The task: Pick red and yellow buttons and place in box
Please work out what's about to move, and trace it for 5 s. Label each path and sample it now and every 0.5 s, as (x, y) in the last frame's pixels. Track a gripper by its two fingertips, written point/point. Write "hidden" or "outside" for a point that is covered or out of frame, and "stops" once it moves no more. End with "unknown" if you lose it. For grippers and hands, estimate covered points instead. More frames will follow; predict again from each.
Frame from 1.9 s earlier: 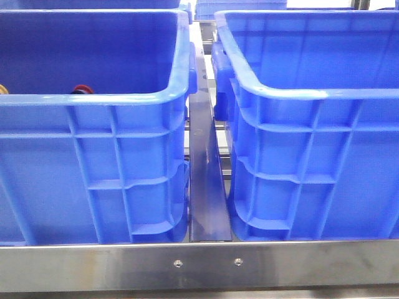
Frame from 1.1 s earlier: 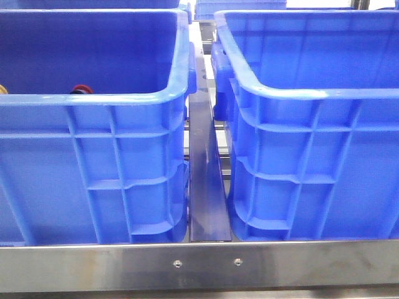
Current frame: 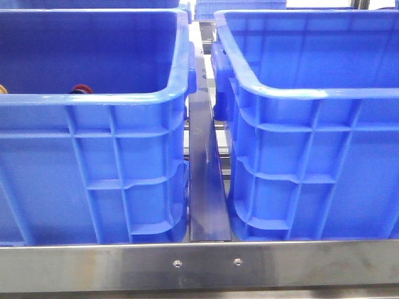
red push button: (79, 93) (79, 93) (79, 93) (79, 93) (75, 78) (70, 22) hidden hidden hidden hidden hidden
robot's left gripper: outside outside (23, 61)/(61, 61) (53, 113)/(87, 114) (63, 107)/(79, 108) (72, 21)/(89, 21) outside outside stops

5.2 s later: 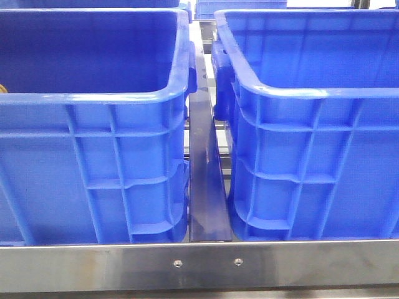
red push button: hidden hidden hidden hidden (373, 27) (344, 66) (332, 86) (329, 93) hidden hidden hidden
robot's right gripper: outside outside outside outside outside (353, 28)/(378, 31) (332, 63)/(355, 65) (320, 75)/(344, 78) (324, 56)/(356, 59) outside outside

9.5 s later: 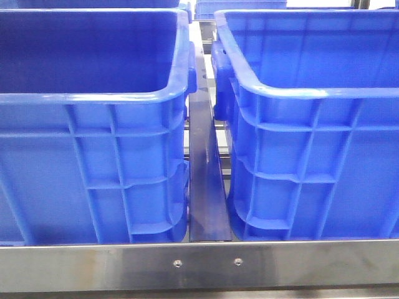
robot's right gripper: outside outside outside outside outside outside outside outside (389, 24)/outside (361, 62)/(384, 61) (359, 71)/(381, 71)

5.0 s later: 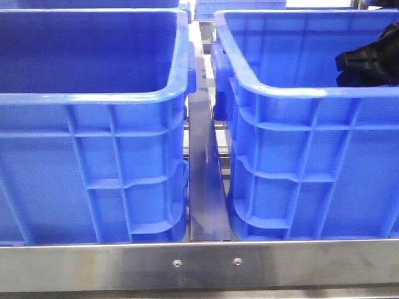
robot's right gripper: (359, 71)/(381, 71) (358, 77)/(382, 77) (383, 16)/outside outside outside outside stops

